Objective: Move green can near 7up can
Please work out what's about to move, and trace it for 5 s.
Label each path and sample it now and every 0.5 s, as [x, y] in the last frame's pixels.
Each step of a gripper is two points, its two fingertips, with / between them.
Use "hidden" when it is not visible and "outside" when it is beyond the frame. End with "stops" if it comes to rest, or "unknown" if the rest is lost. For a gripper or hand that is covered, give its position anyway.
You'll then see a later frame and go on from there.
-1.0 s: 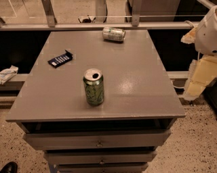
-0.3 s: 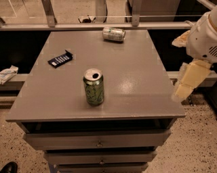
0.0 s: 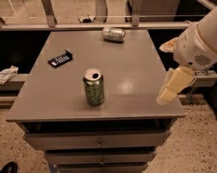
green soda can: [94, 87] [94, 87] [94, 87] [94, 87] [94, 86] [97, 83] [106, 75] [117, 66] [126, 57] [142, 37] [152, 19]
robot gripper: [160, 102]/[160, 48] [129, 105]/[135, 57] [107, 105]/[117, 61] [94, 103]/[108, 62] [88, 96]/[100, 67] [88, 87]/[97, 70] [98, 79]/[106, 62] [110, 71]/[118, 54] [118, 63]/[127, 45] [134, 42]/[144, 26] [144, 22]/[155, 8]

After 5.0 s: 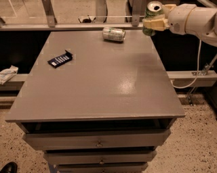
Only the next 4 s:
green soda can: [152, 19] [148, 22] [144, 25] [140, 28] [138, 29] [136, 30] [135, 32] stops
robot gripper: [144, 22]/[155, 8] [140, 25]/[149, 13] [136, 27]/[144, 17] [133, 29]/[140, 21] [131, 29]/[139, 22] [129, 30]/[139, 22] [126, 33]/[140, 23] [129, 35]/[149, 20] [135, 36]/[157, 17]

